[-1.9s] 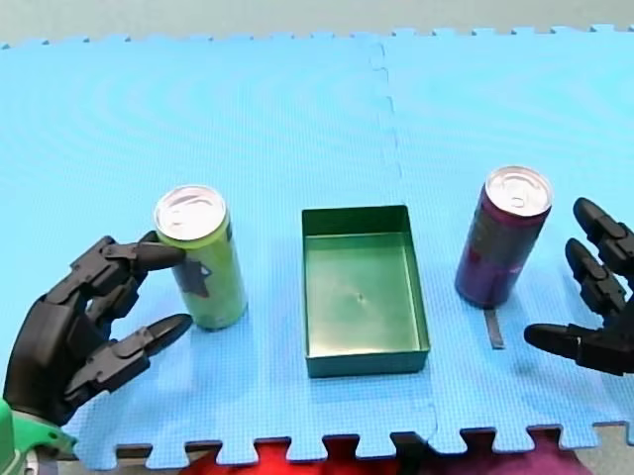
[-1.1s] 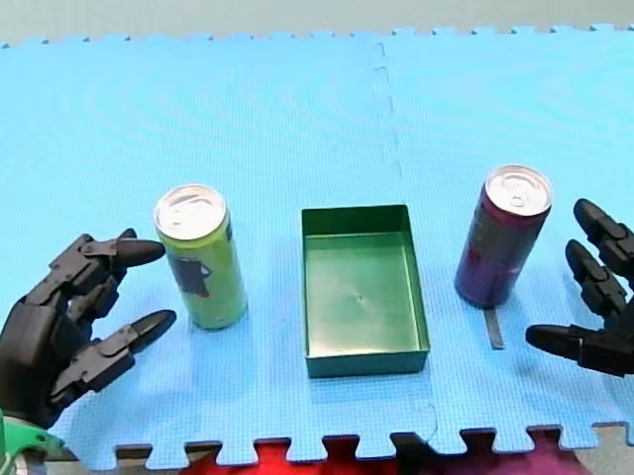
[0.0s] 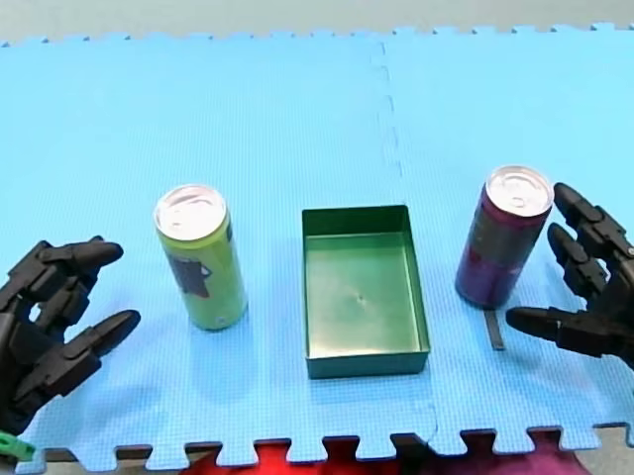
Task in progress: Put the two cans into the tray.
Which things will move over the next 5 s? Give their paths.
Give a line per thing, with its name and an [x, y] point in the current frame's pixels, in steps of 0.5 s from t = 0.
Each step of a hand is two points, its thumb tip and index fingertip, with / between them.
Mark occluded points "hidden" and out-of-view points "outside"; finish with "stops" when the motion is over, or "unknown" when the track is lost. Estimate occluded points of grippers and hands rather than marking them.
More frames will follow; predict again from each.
left hand: [139, 315]/[122, 251] [137, 315]/[120, 251] [136, 314]/[118, 249] [135, 314]/[118, 249] [135, 314]/[118, 249] [135, 314]/[117, 249] [129, 313]/[111, 249] [124, 313]/[108, 249] [124, 314]/[107, 250] [125, 316]/[108, 252] [125, 318]/[108, 255]
right hand: [507, 316]/[556, 185] [490, 308]/[544, 177] [484, 294]/[536, 165] [476, 290]/[526, 161] [468, 287]/[517, 157] [461, 283]/[508, 151] [459, 276]/[507, 148] [459, 270]/[509, 144] [461, 264]/[513, 140] [458, 261]/[510, 137] [451, 262]/[493, 149]

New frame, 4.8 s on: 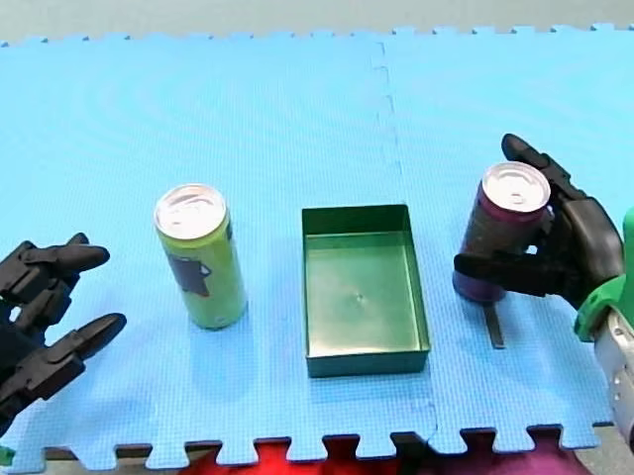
purple can: [501, 233] [498, 233] [502, 230] [507, 217] [499, 163] [489, 132] [462, 121] [416, 140] [393, 167] [383, 194] [384, 203]
left hand: [125, 318]/[108, 254] [124, 318]/[108, 256] [124, 319]/[108, 257] [124, 319]/[108, 257] [125, 319]/[110, 258] [132, 314]/[118, 255] [139, 311]/[125, 252] [144, 310]/[130, 250] [141, 313]/[127, 254] [139, 317]/[126, 258] [134, 321]/[122, 264]
right hand: [455, 261]/[504, 137] [446, 264]/[477, 168] [446, 261]/[474, 179] [448, 246]/[485, 165] [437, 192]/[483, 109] [423, 167]/[467, 77] [395, 160]/[435, 65] [352, 181]/[387, 84] [332, 207]/[362, 112] [328, 234]/[352, 142] [329, 241]/[353, 152]

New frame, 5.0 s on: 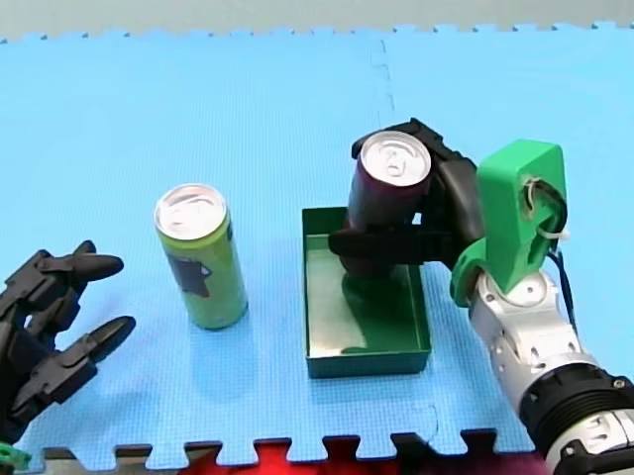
purple can: [384, 203] [387, 206] [390, 208] [395, 209] [399, 208] [398, 213] [399, 222] [399, 226] [399, 226] [399, 224] [393, 221]
right hand: [329, 241]/[353, 152] [332, 243]/[357, 155] [336, 245]/[361, 157] [340, 244]/[366, 157] [343, 245]/[366, 157] [344, 253]/[363, 165] [345, 261]/[364, 175] [346, 265]/[364, 180] [346, 265]/[364, 180] [348, 261]/[367, 158] [354, 259]/[380, 144]

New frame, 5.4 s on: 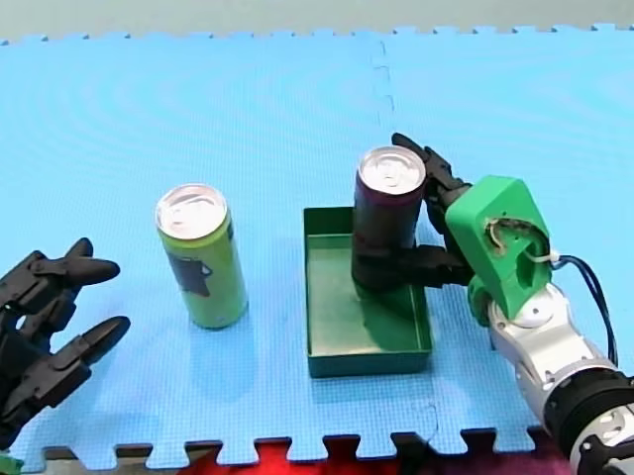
left hand: [129, 321]/[119, 268] [130, 321]/[120, 269] [129, 325]/[120, 275] [126, 324]/[117, 274] [123, 318]/[115, 268] [138, 314]/[111, 236] [155, 314]/[122, 228] [175, 335]/[151, 242] [173, 334]/[146, 235] [177, 334]/[139, 227] [180, 331]/[140, 221]
right hand: [359, 258]/[393, 137] [374, 261]/[395, 145] [430, 233]/[442, 136] [449, 218]/[457, 129] [496, 237]/[500, 148] [505, 257]/[513, 169] [517, 268]/[526, 182] [519, 274]/[531, 187] [522, 275]/[536, 187] [523, 278]/[539, 190] [522, 280]/[539, 192]

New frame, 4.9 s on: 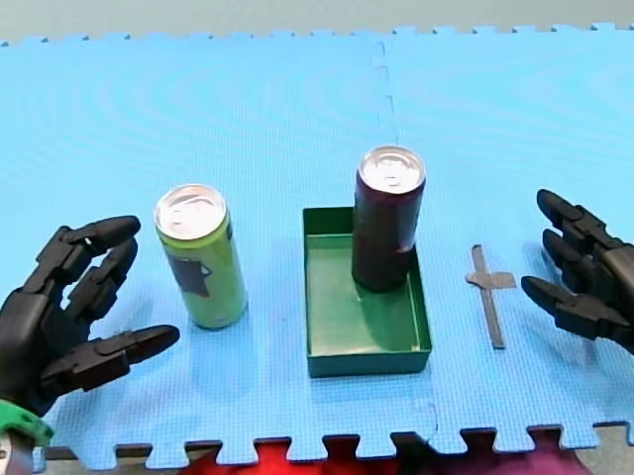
left hand: [178, 332]/[139, 223] [185, 326]/[144, 217] [189, 322]/[152, 214] [192, 319]/[160, 211] [196, 317]/[165, 211] [200, 315]/[170, 212] [203, 309]/[174, 207] [205, 293]/[177, 194] [206, 284]/[180, 183] [210, 285]/[189, 183] [211, 289]/[193, 185]

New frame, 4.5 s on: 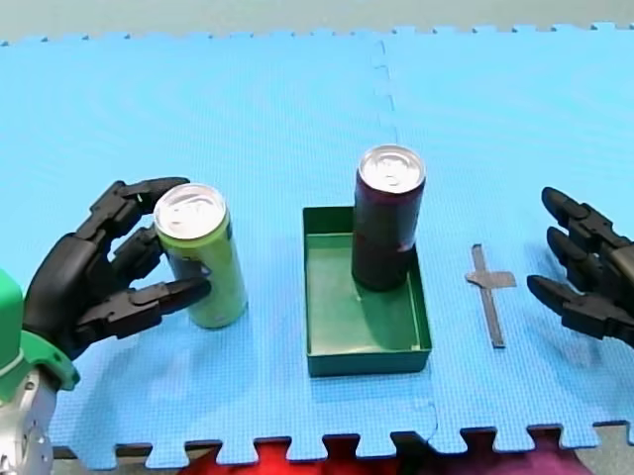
green can: [201, 256] [202, 257] [203, 257] [202, 256] [201, 255] [201, 255] [201, 255] [202, 255] [206, 256] [209, 256] [216, 248]
left hand: [210, 285]/[189, 183] [211, 289]/[193, 185] [212, 293]/[196, 188] [212, 286]/[194, 182] [216, 277]/[194, 175] [223, 277]/[202, 174] [228, 283]/[213, 179] [232, 287]/[219, 183] [236, 284]/[221, 182] [240, 280]/[224, 180] [254, 269]/[229, 172]

